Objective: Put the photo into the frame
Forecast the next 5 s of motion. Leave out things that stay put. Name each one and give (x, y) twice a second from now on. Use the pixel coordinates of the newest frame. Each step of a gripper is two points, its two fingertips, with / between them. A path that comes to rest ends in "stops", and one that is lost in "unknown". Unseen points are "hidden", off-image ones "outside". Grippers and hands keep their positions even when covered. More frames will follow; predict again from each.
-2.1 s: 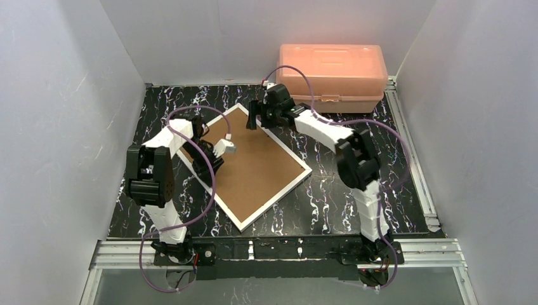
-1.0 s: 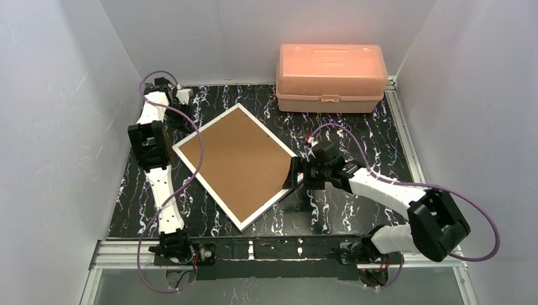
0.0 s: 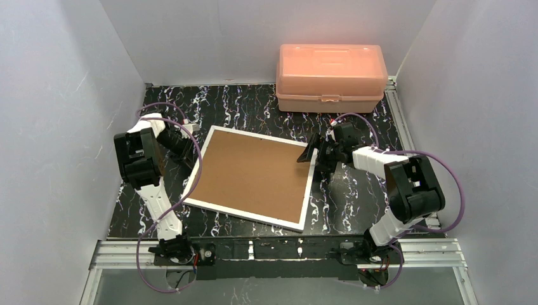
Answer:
robot's right gripper: (298, 160)/(314, 168) (306, 144)/(319, 152) (303, 142)/(314, 151) (303, 143)/(313, 151) (305, 150)/(316, 158) (305, 149)/(316, 157) (305, 148)/(314, 155) (306, 150)/(315, 157) (304, 150)/(313, 157) stops

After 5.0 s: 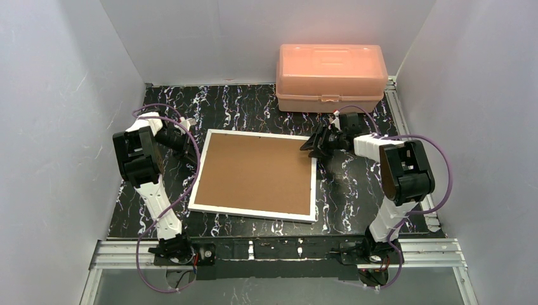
robot's right gripper: (301, 148)/(309, 155) (311, 138)/(318, 145) (305, 145)/(313, 152) (304, 146)/(311, 153) (302, 146)/(310, 153) (299, 145)/(309, 152) (305, 181)/(315, 189) stops

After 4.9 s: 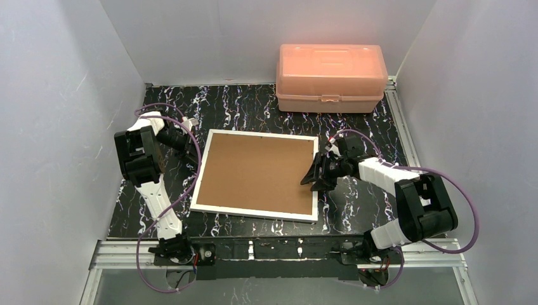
white picture frame with brown backing: (258, 172) (258, 172) (258, 172) (251, 170) (233, 164) (224, 161) (219, 162) (216, 163) (218, 164) (229, 165) (244, 163)
robot's left gripper: (202, 164)/(202, 164) (202, 164)/(202, 164) (194, 160)/(194, 160) (193, 187)/(193, 187) (179, 201)/(179, 201) (181, 207)/(181, 207) (186, 172)/(187, 172) (168, 139)/(169, 139) (170, 153)/(170, 153) (179, 164)/(179, 164) (196, 185)/(196, 185)
robot's right gripper: (301, 182)/(311, 189) (300, 182)/(311, 189) (306, 151)/(322, 159) (300, 160)/(317, 168) (267, 138)/(285, 142) (242, 120)/(259, 123) (247, 130)/(266, 129) (269, 164)/(287, 165) (260, 169)/(274, 174) (268, 157)/(282, 164) (276, 151)/(291, 158)

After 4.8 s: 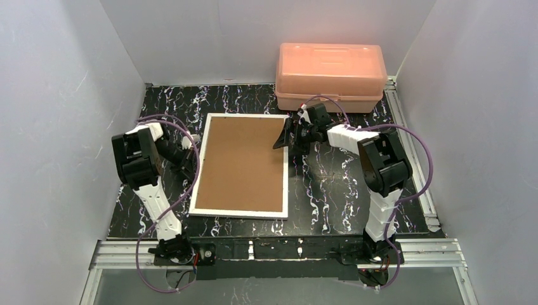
robot's left gripper: (196, 182)/(196, 182) (182, 154)/(183, 154) (200, 158)/(201, 158) (199, 167)/(200, 167) (201, 158)/(203, 157) stops
robot's right gripper: (274, 147)/(288, 153) (276, 153)/(290, 160) (273, 168)/(288, 174) (282, 165)/(298, 172) (283, 133)/(296, 140) (283, 134)/(295, 140) (282, 133)/(293, 139) (280, 133)/(290, 140) stops

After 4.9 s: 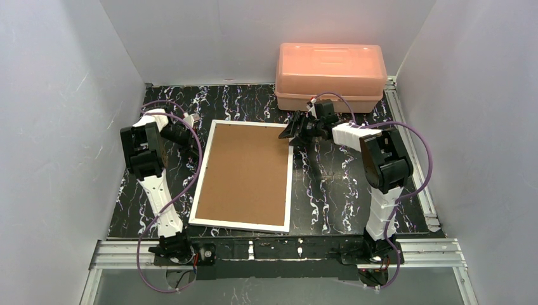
robot's right gripper: (280, 136)/(290, 143) (275, 136)/(285, 143) (284, 131)/(294, 140) (281, 134)/(291, 142) (281, 134)/(291, 142) (282, 134)/(291, 142) (281, 133)/(290, 140) (279, 130)/(288, 138) (273, 132)/(282, 140) (280, 125)/(287, 133) (280, 130)/(289, 138)

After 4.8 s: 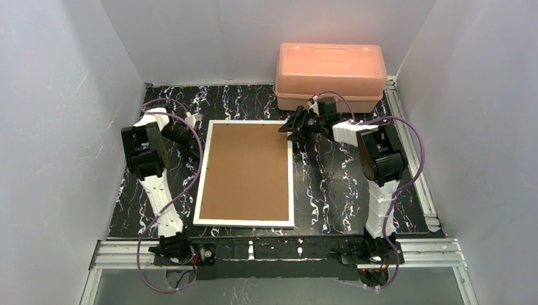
robot's left gripper: (205, 158)/(205, 158) (205, 158)/(205, 158) (204, 158)/(204, 158) (197, 168)/(198, 168) (199, 188)/(199, 188) (201, 189)/(201, 189) (203, 178)/(203, 178) stops
robot's right gripper: (280, 129)/(288, 137) (278, 131)/(287, 138) (276, 130)/(286, 138) (281, 166)/(292, 173) (282, 183)/(293, 189) (281, 177)/(292, 184) (287, 148)/(297, 155) (283, 154)/(293, 160) (282, 155)/(292, 161) (279, 158)/(289, 165) (281, 160)/(291, 166)

